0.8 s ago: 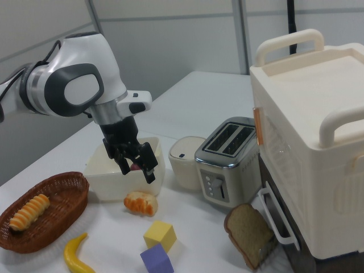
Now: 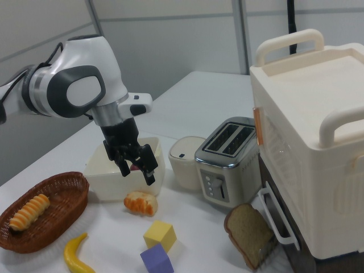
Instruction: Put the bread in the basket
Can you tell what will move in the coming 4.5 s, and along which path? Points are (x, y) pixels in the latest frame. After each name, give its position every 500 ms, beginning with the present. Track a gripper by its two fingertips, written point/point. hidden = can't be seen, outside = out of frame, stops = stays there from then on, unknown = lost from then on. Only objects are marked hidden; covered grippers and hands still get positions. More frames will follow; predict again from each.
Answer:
croissant bread: (141, 204) (141, 204) (141, 204) (141, 204) (141, 204) (131, 201) (109, 193) (87, 185) (68, 190) (51, 201)
gripper: (151, 183)/(129, 175) (149, 187)/(126, 180) (163, 191)/(135, 194) (155, 194)/(128, 202) (156, 199)/(131, 208) (153, 205)/(138, 210) (146, 196)/(133, 201) (110, 188)/(96, 191) (69, 187)/(44, 192) (74, 181)/(50, 182)

